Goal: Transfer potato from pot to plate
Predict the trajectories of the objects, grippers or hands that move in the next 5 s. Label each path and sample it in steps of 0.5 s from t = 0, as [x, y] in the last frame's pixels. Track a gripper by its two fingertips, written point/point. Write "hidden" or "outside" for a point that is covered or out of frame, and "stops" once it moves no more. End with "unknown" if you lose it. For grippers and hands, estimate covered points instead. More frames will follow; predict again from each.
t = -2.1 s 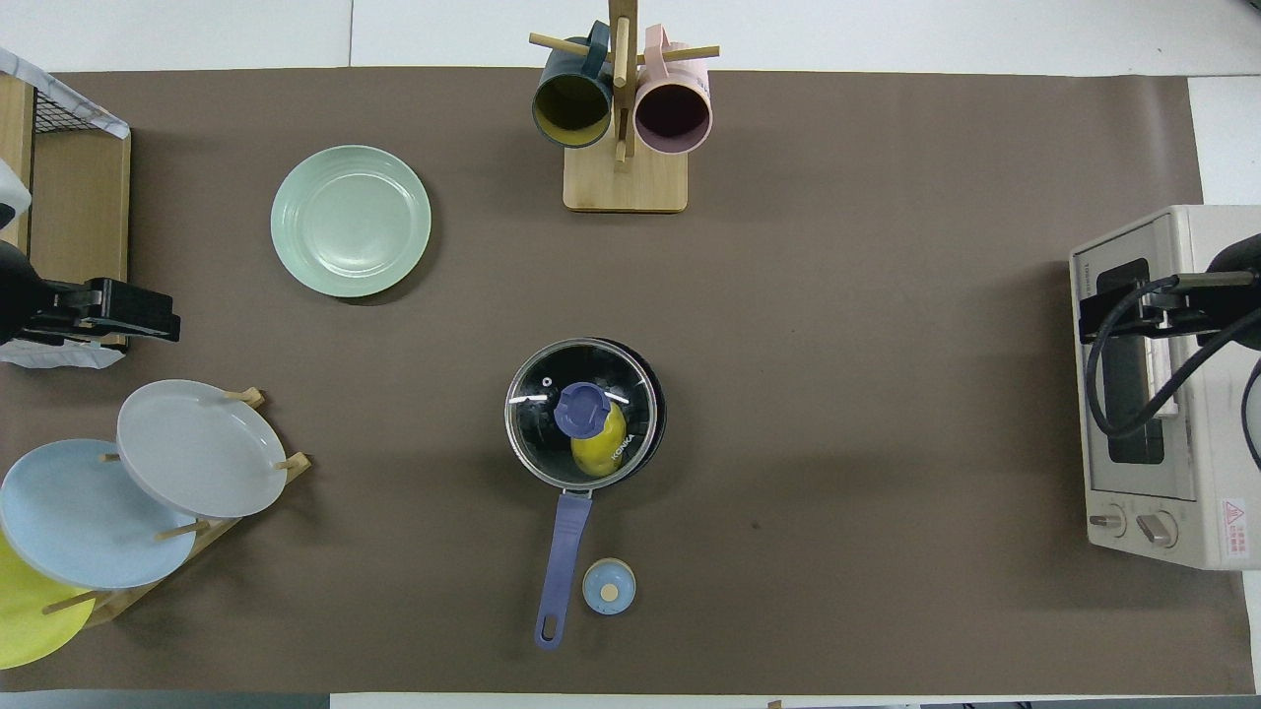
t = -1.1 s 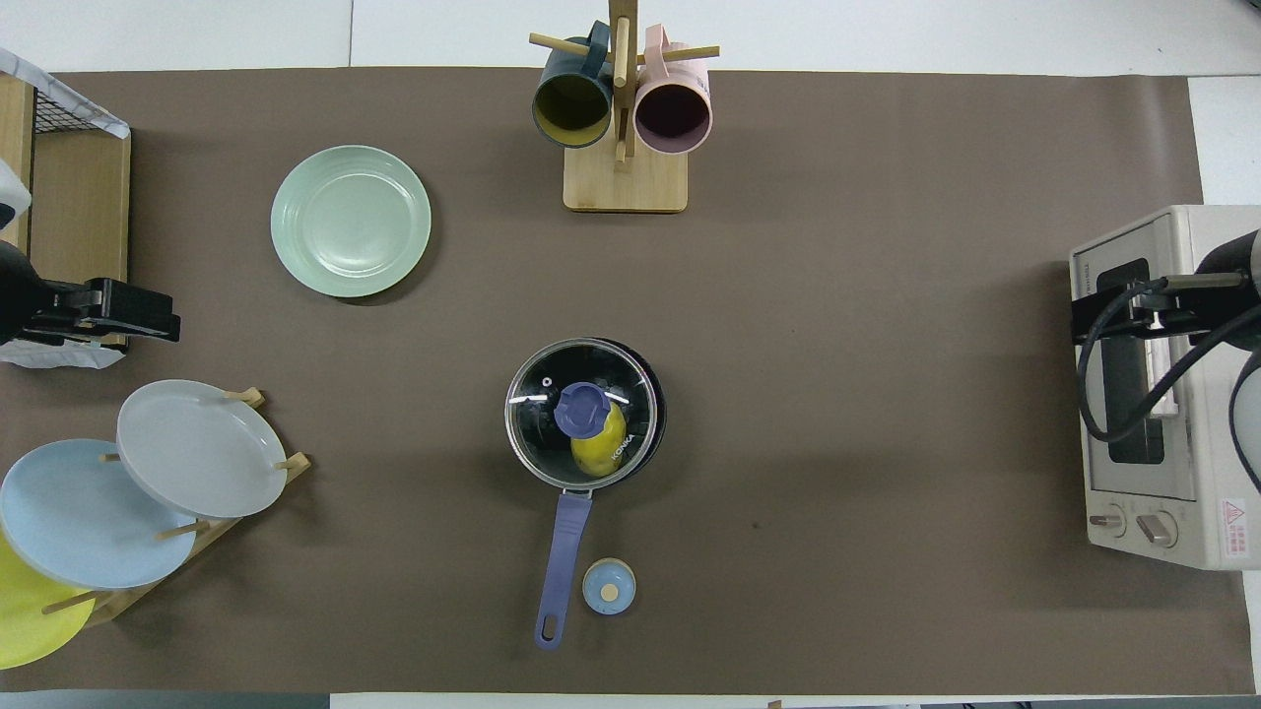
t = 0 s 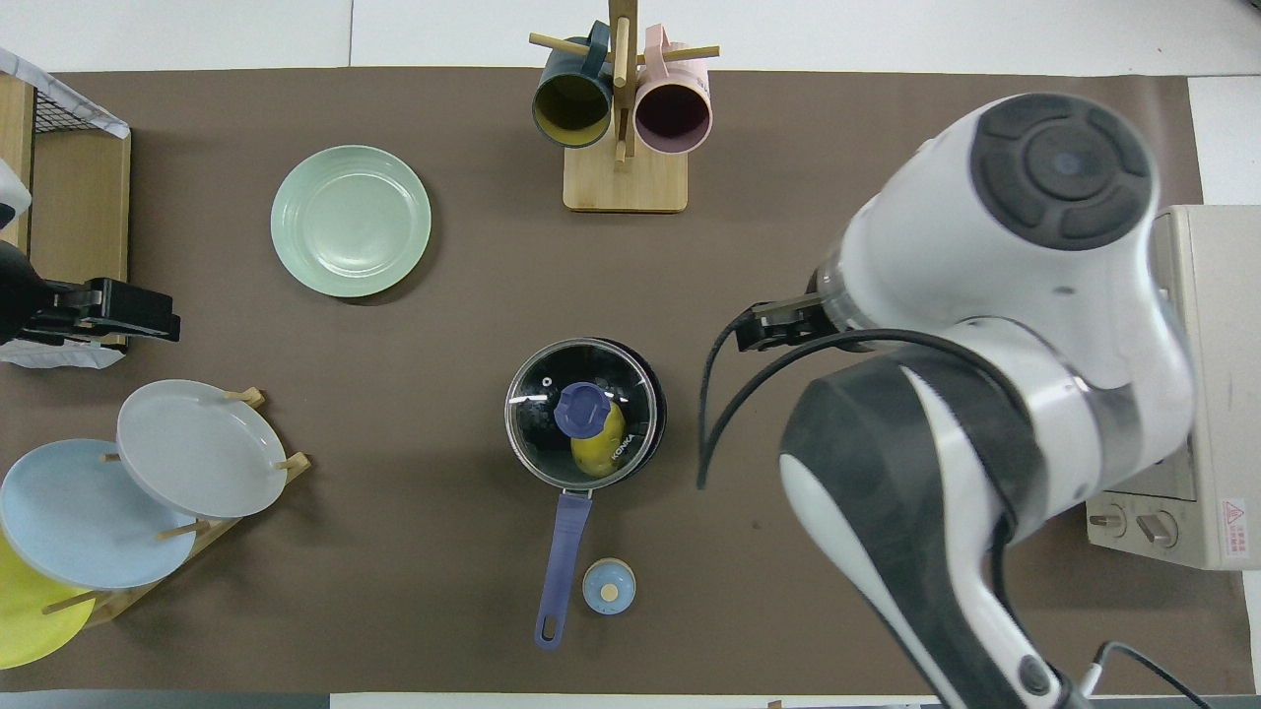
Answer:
glass lid with blue knob: [581, 414] [581, 414] [581, 414] hidden hidden [572, 413] [573, 412] hidden [846, 293] [906, 300] [908, 310]
robot's right gripper: [859, 319]/[764, 336] [673, 363]/[586, 379] [620, 390]/[541, 408] [619, 398]/[543, 417] [612, 400]/[552, 415] [607, 402]/[560, 414] [617, 392]/[569, 405] [726, 315]/[678, 334] [909, 258]/[863, 278] [948, 283]/[906, 302] [963, 275]/[895, 306]

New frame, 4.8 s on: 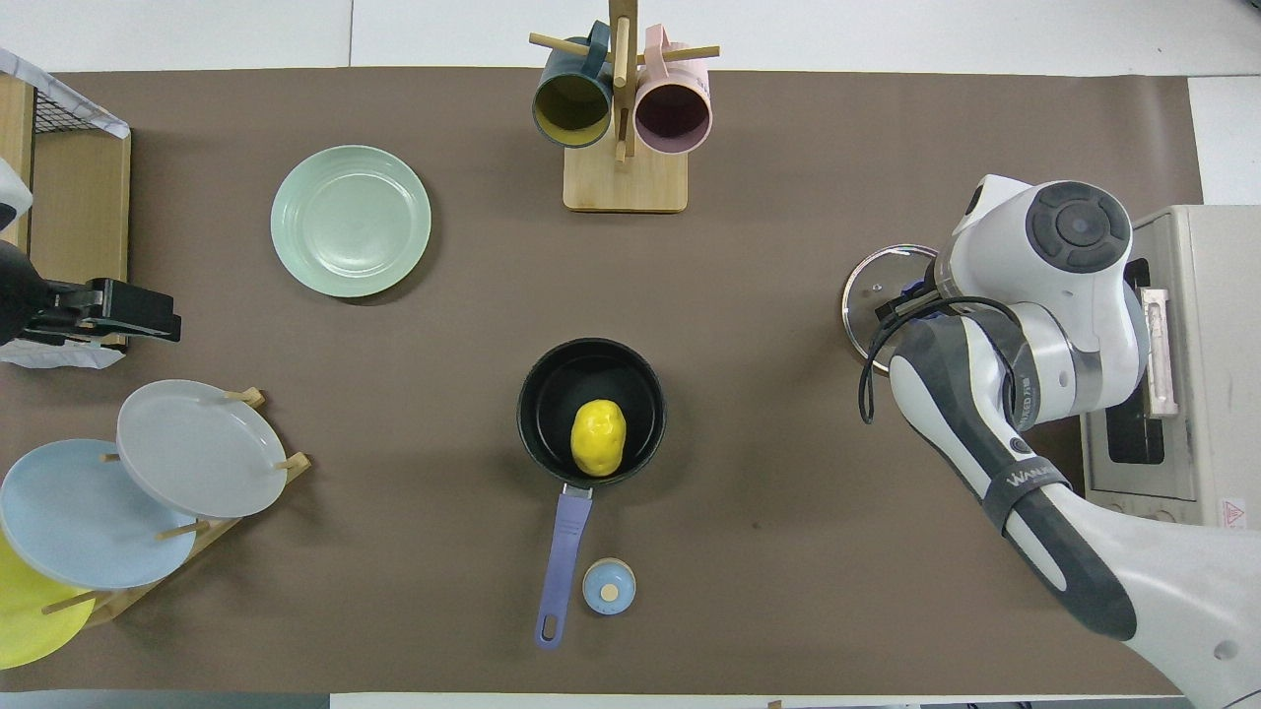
robot's left gripper: [166, 326]/[56, 331] [213, 360]/[107, 359] [353, 391]/[249, 398] [473, 413]/[380, 426] [583, 407]/[502, 423] [611, 413]/[537, 425] [635, 433]/[562, 441] [639, 446]/[567, 449] [638, 441]/[567, 446] [626, 430]/[556, 435] [615, 429]/[571, 433]
robot's right gripper: [955, 282]/[896, 309] [986, 263]/[911, 294] [1063, 303]/[968, 323] [1109, 341]/[1008, 351] [1122, 353]/[1020, 361] [1133, 353]/[1030, 361] [1137, 351]/[1034, 358] [1151, 347]/[1048, 352] [1186, 345]/[1079, 345] stops

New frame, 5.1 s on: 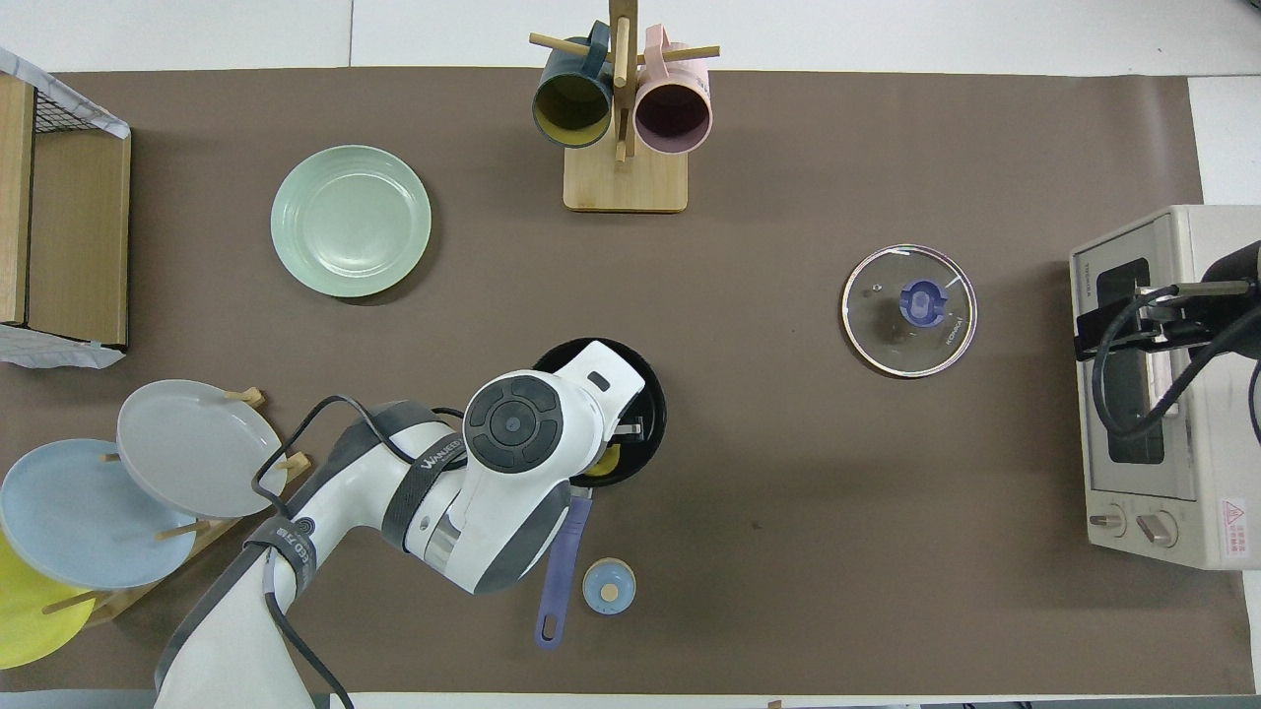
yellow potato: [595, 437] [592, 436] [565, 414] [477, 351] [363, 285] [324, 253] [338, 245] stops
robot's left gripper: [615, 429]/[571, 433] [613, 427]/[569, 432] [592, 405]/[546, 413] [508, 335]/[458, 349] [358, 251]/[308, 264] [335, 233]/[289, 241] [354, 233]/[310, 238] [357, 230]/[313, 233] [353, 217]/[281, 222] [266, 221]/[182, 232] [168, 271]/[66, 287]

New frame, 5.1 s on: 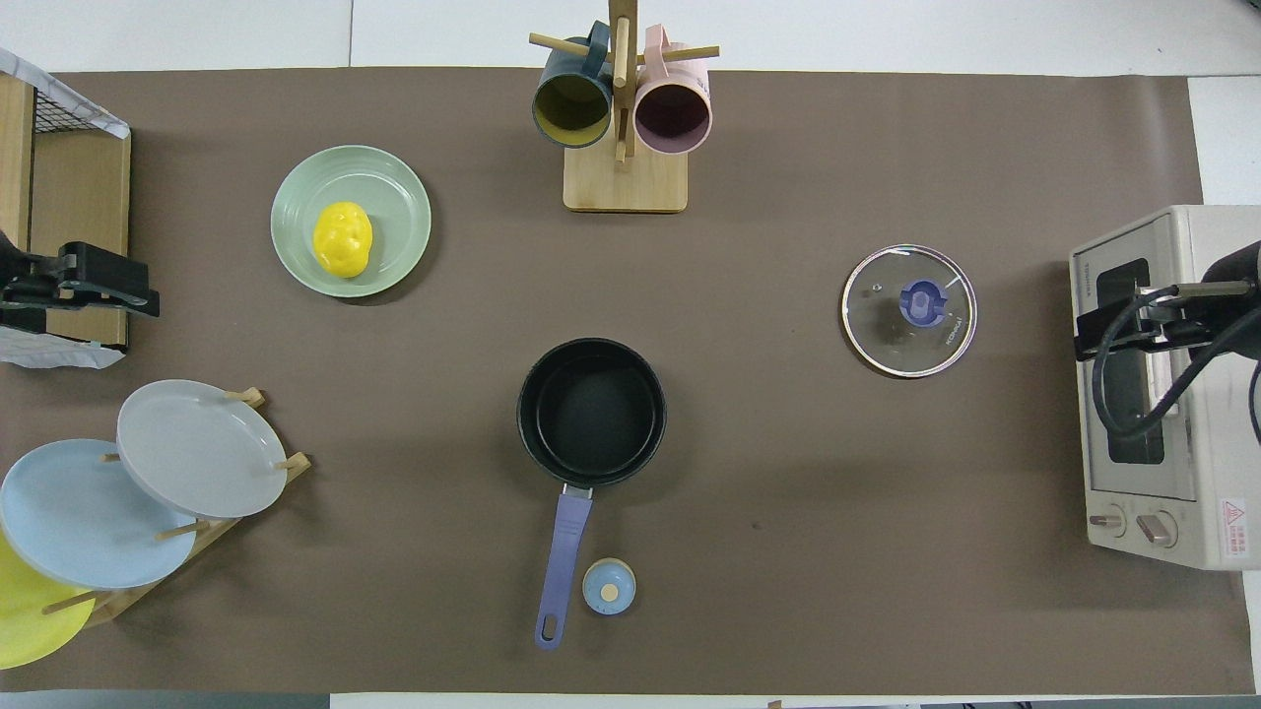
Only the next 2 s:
robot's left gripper: [144, 302]/[37, 318] [135, 374]/[25, 389] [122, 337]/[12, 350] [135, 328]/[25, 340] [128, 313]/[19, 326]

